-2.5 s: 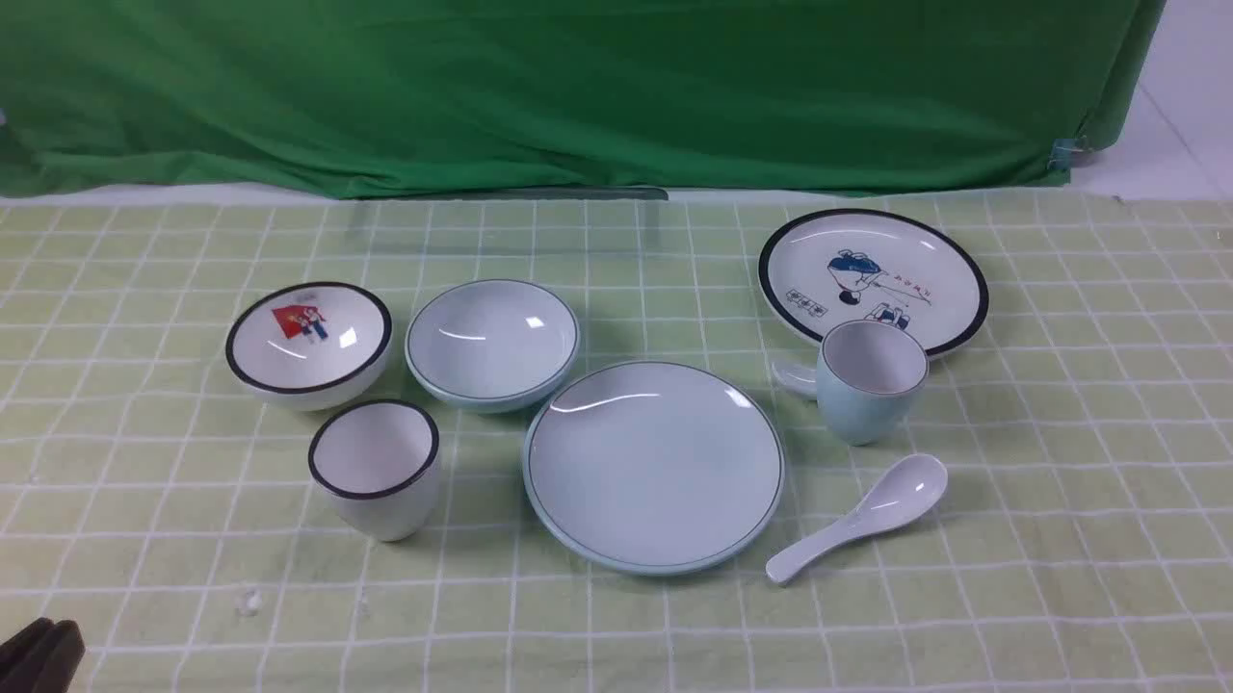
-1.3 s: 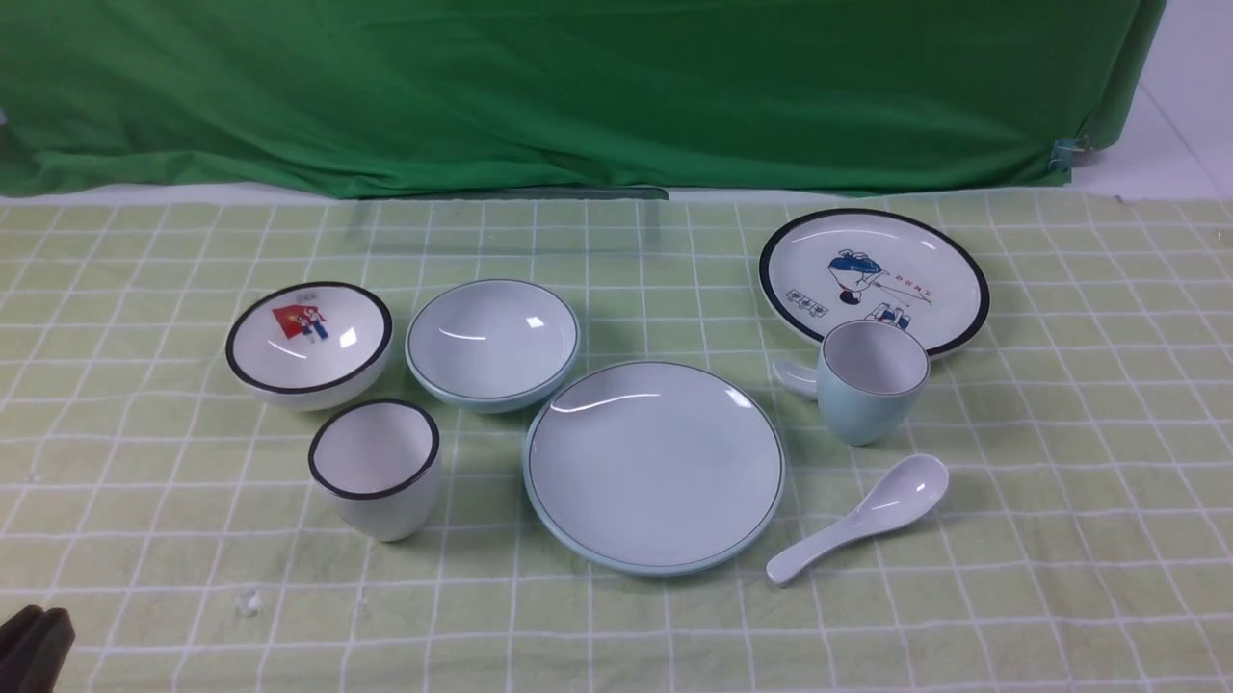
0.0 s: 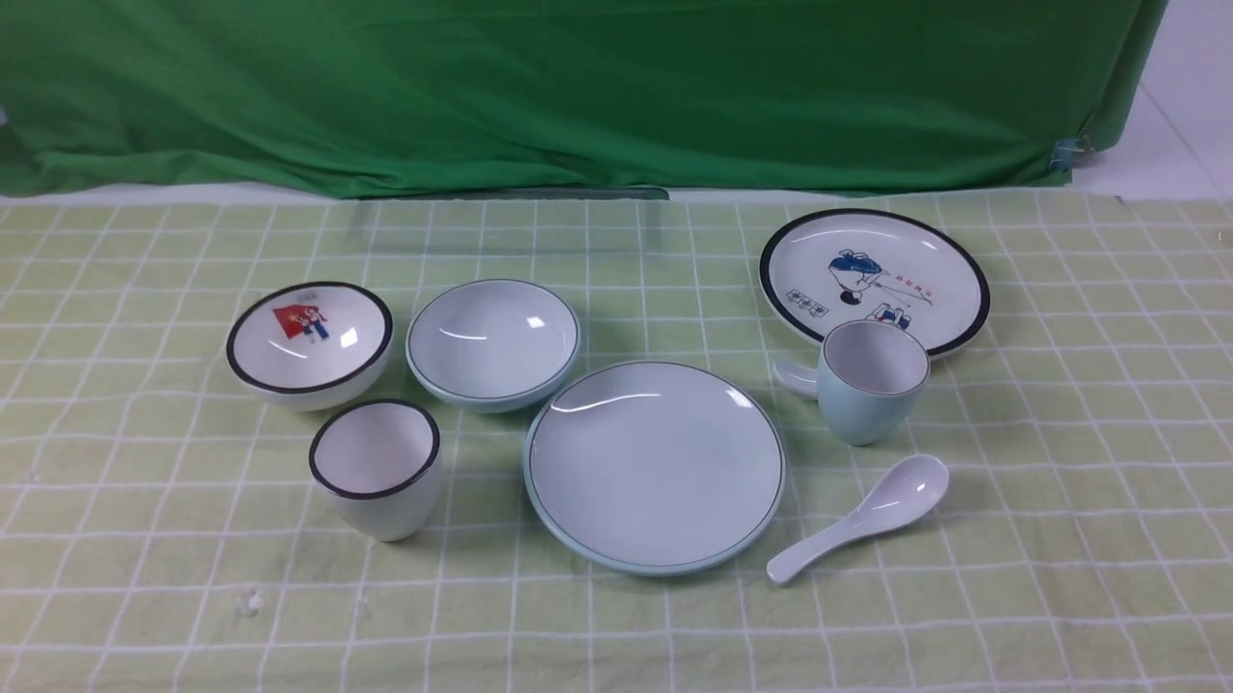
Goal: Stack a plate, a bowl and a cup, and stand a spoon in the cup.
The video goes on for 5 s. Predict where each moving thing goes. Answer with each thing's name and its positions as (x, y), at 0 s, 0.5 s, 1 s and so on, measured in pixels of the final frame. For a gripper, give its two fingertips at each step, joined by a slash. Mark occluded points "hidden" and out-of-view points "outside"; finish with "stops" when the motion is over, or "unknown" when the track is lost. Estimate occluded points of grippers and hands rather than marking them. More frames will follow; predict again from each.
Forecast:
pale blue bowl: (493, 345) (493, 345) (493, 345) (493, 345) (532, 298) (589, 308) (673, 465) (664, 456) stops
pale blue cup: (871, 381) (871, 381) (871, 381) (871, 381) (871, 381) (871, 381) (871, 381) (871, 381) (871, 381) (855, 360) (659, 435)
robot's left gripper: outside (171, 245)/(178, 246) (445, 222)/(482, 237) (451, 271)/(519, 304) (469, 295)/(490, 305) (557, 230)/(561, 231) (613, 408)/(616, 410) (524, 340)/(573, 370) (254, 105)/(263, 109) (73, 570)/(74, 570) (97, 532)/(97, 532)
robot's right gripper: outside (1061, 386)/(1063, 386) (928, 397)/(933, 392) (889, 421)/(898, 413) (881, 412)/(894, 401) (874, 404)/(891, 390) (874, 405)/(892, 390) (866, 429)/(925, 390) (887, 369)/(949, 350) (885, 339)/(895, 334) (682, 402)/(695, 391)

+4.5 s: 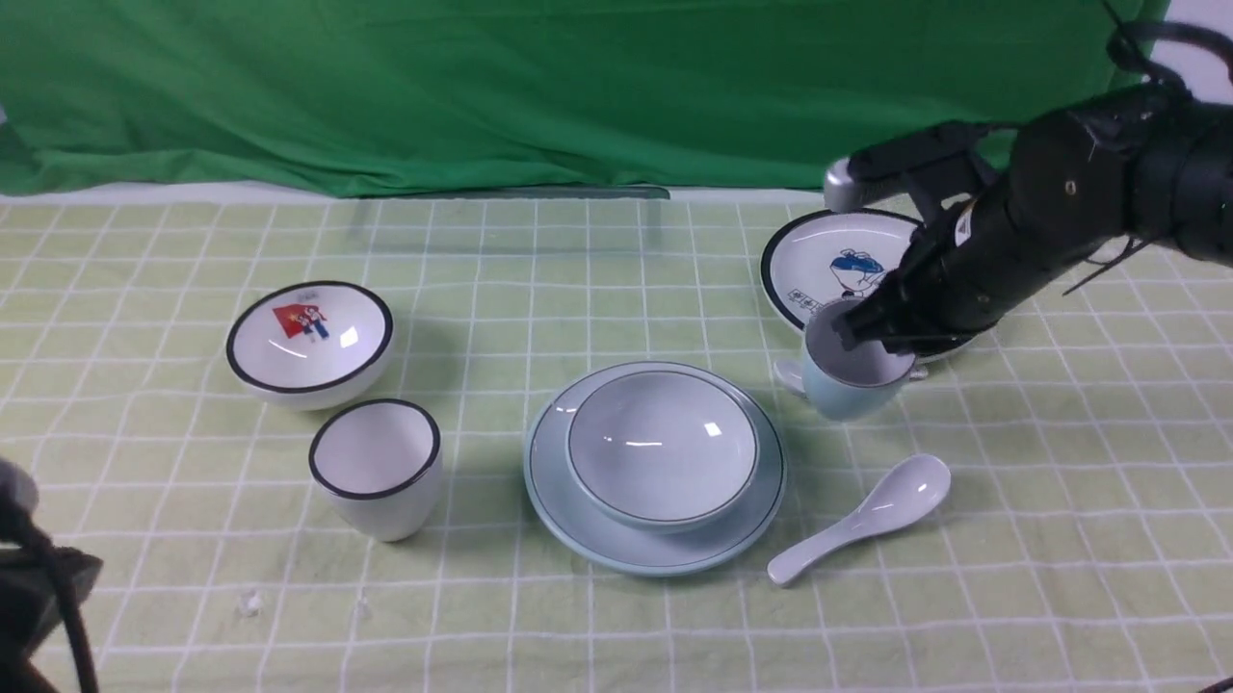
pale blue cup: (855, 360) (659, 435) stops
plain ceramic spoon: (863, 518) (863, 518) (863, 518) (864, 518) (847, 503) (745, 428) (643, 354) (641, 363) (643, 372) stops
robot's left gripper: (73, 570)/(74, 570) (97, 532)/(97, 532) (101, 536)/(102, 537) (95, 537)/(97, 538) (100, 525)/(101, 525) (101, 520)/(102, 521) (102, 516)/(103, 517) (111, 520)/(113, 521) (123, 525)/(125, 526) stops
robot's right gripper: (885, 339)/(895, 334) (682, 402)/(695, 391) (746, 386)/(773, 336) (857, 569)/(851, 513) (832, 542)/(830, 531) (755, 449)/(759, 437) (616, 344)/(625, 337) (607, 342)/(633, 320) (915, 459)/(916, 457) (1203, 409)/(1206, 406) (1115, 575)/(1125, 565)

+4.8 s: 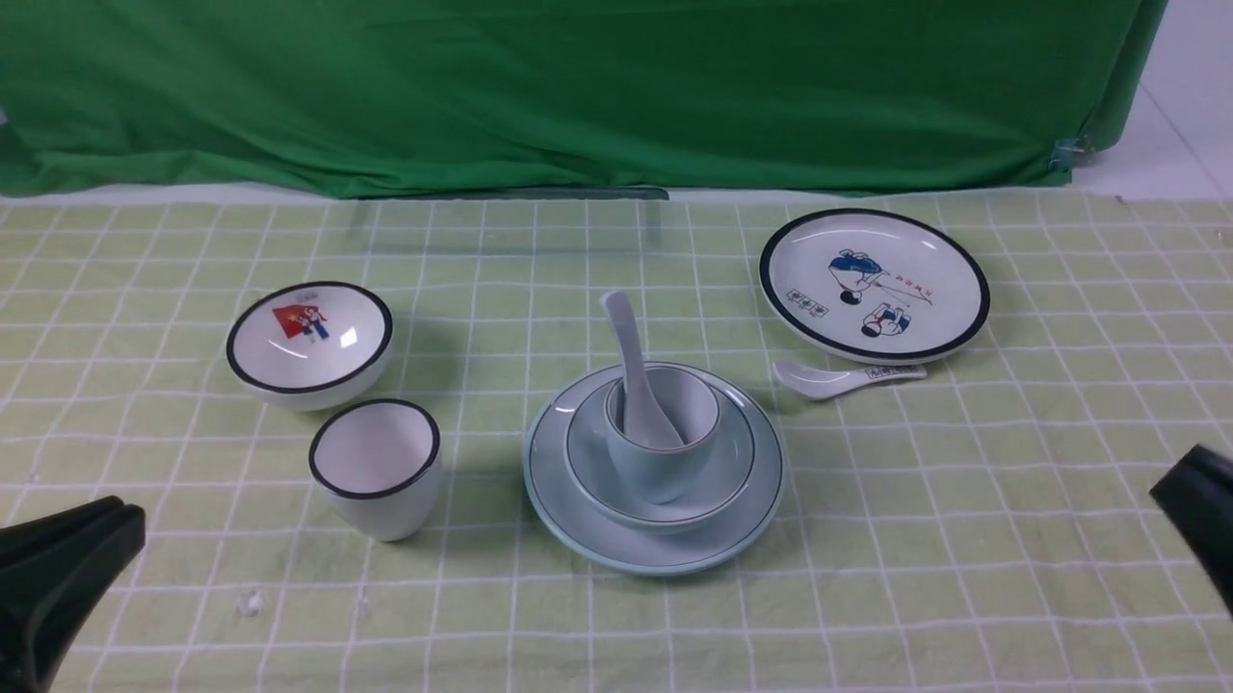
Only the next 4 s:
robot's left gripper: (122, 523)/(125, 524) (122, 523)/(124, 524) (122, 523)/(125, 524) (122, 523)/(125, 524) (122, 523)/(125, 524) (116, 532)/(118, 533) outside (50, 636)/(53, 637) (50, 634)/(52, 635)
robot's right gripper: (1200, 455)/(1209, 447) (1118, 660)/(1132, 646) outside outside outside outside outside stops

